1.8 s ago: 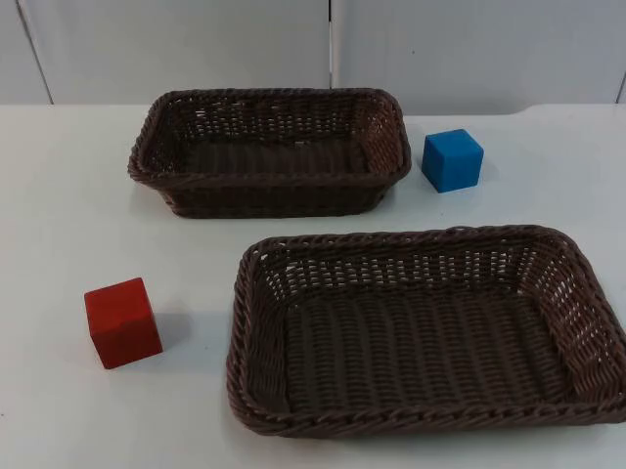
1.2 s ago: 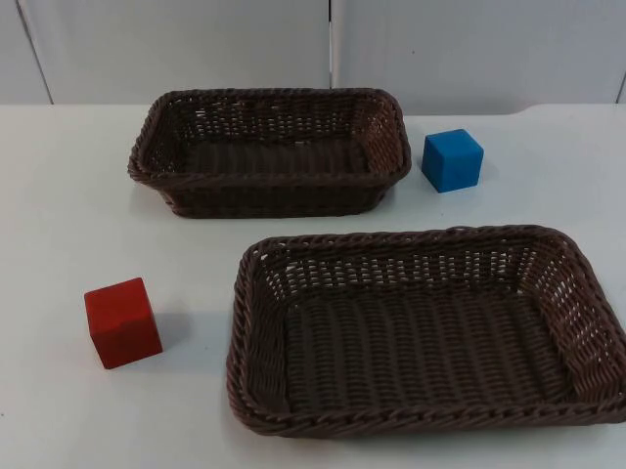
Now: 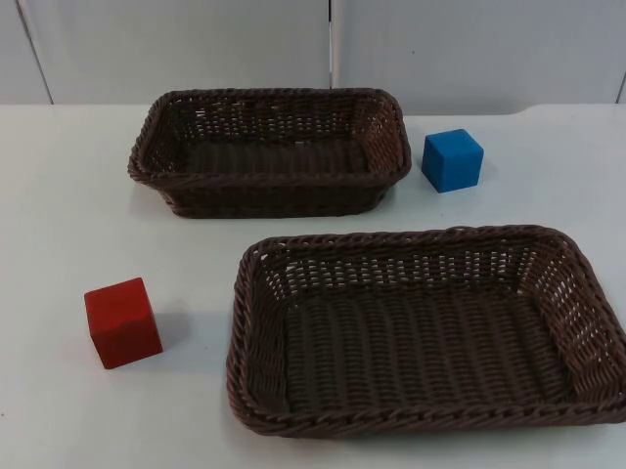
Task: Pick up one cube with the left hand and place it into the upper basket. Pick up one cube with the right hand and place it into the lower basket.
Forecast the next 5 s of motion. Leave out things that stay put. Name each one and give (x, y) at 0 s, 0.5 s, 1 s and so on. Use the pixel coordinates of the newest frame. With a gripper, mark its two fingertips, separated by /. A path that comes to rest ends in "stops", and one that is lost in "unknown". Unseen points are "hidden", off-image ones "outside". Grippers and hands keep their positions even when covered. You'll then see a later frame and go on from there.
robot's left gripper: outside outside outside outside outside outside/(51, 203) (2, 266)/(106, 254) (22, 284)/(121, 268) (70, 286)/(161, 273) (76, 321)/(165, 309) (77, 320)/(164, 309)

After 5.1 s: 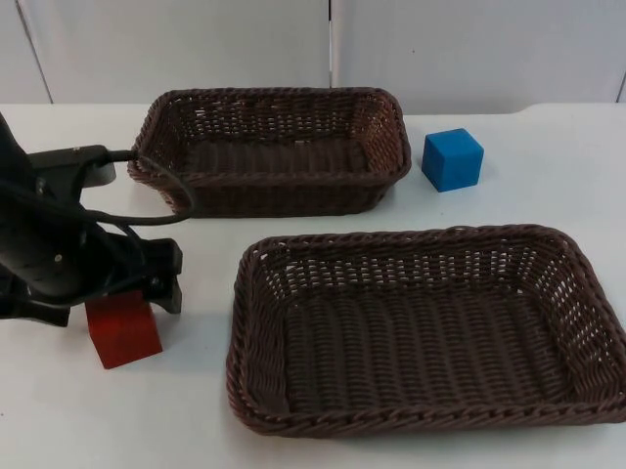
red cube: (123, 322) (111, 335) (96, 211) (89, 173) (86, 161) (96, 133) (123, 111) (169, 97) (198, 119) (209, 145) (214, 149)
robot's left gripper: (77, 320)/(164, 308) (99, 320)/(147, 311) (83, 192)/(134, 181) (72, 151)/(125, 138) (70, 143)/(122, 131) (70, 107)/(121, 95) (114, 87)/(161, 78) (163, 70)/(204, 65) (192, 85)/(229, 81) (199, 127)/(235, 123) (199, 135)/(251, 125)

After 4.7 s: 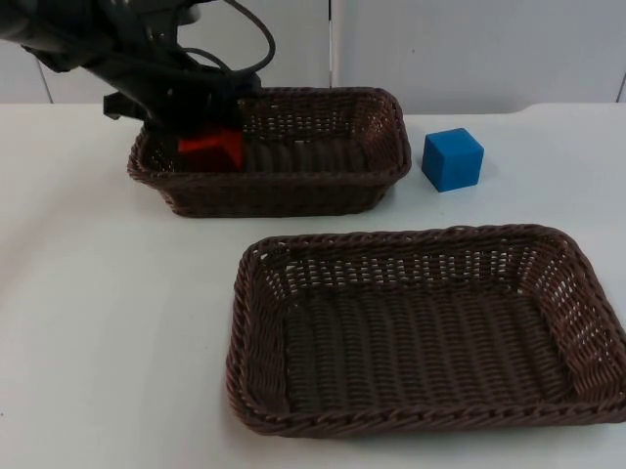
red cube: (211, 149) (217, 149) (222, 149) stops
robot's left gripper: (202, 128)/(238, 122) (197, 99)/(251, 88) outside outside outside outside outside outside stops

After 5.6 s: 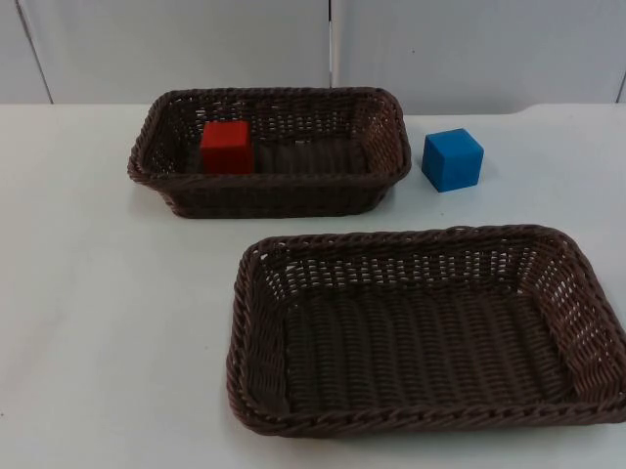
blue cube: (453, 160) (453, 160) (453, 160) (453, 160) (453, 160) (453, 160) (453, 160) (457, 158) (523, 113) (582, 62) hidden
robot's right gripper: outside outside (591, 157)/outside (499, 169)/(568, 152) (445, 184)/(506, 167) (435, 164)/(496, 148) (418, 175)/(478, 159) (437, 168)/(470, 159) (506, 123)/(543, 115) (560, 74)/(603, 64) outside

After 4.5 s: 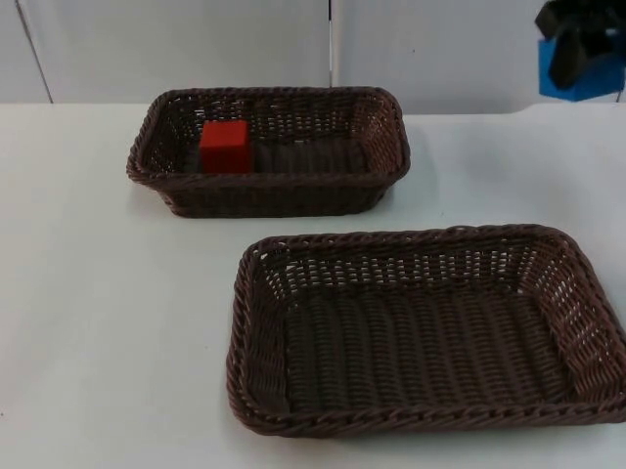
blue cube: (582, 62) hidden hidden hidden hidden (486, 139) (469, 183) (440, 258) (425, 313) (430, 339) (432, 350)
robot's right gripper: (560, 74)/(603, 64) outside outside outside (547, 216)/(590, 188) (494, 190)/(537, 160) (457, 179)/(500, 152) (416, 273)/(455, 246) (410, 348)/(445, 320) (409, 356)/(446, 329) (394, 229)/(456, 195)

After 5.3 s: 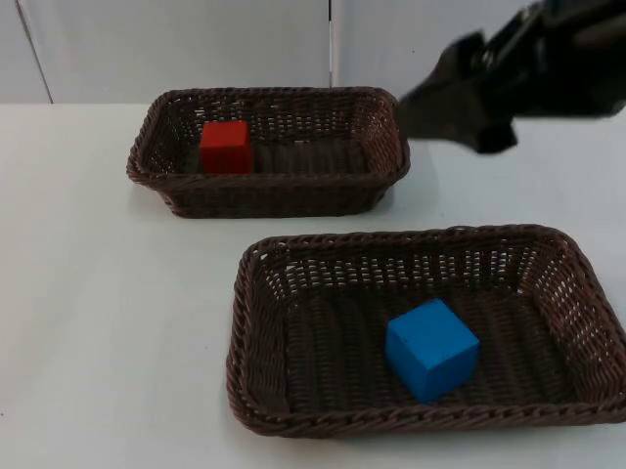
robot's right gripper: (426, 97)/(498, 68) (452, 91)/(524, 60) (539, 42)/(613, 7) outside outside outside outside outside outside outside outside

